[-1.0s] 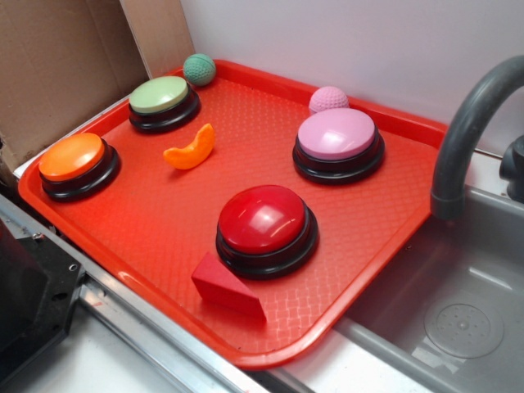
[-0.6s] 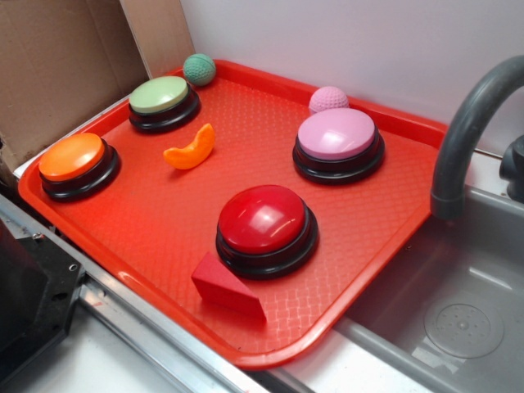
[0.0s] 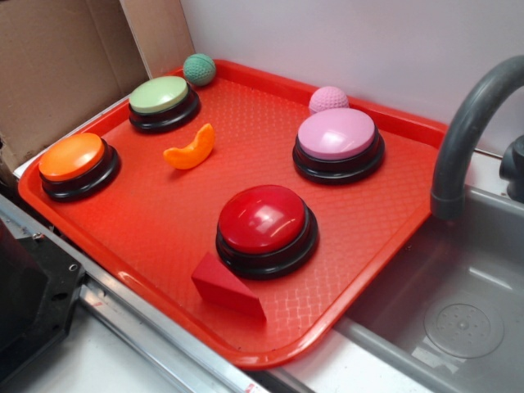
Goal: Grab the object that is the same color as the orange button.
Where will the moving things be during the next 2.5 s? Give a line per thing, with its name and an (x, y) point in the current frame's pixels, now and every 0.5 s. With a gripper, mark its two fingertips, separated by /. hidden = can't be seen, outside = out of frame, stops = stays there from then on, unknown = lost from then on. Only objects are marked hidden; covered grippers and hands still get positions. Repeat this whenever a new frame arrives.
orange toy fruit slice: (192, 151) (192, 151) (192, 151) (192, 151) (192, 155) (168, 123)
robot's right gripper: outside (156, 53)/(187, 65) (192, 115)/(219, 135) (197, 151)/(224, 173) (197, 165)/(216, 180) (183, 145)/(198, 156)

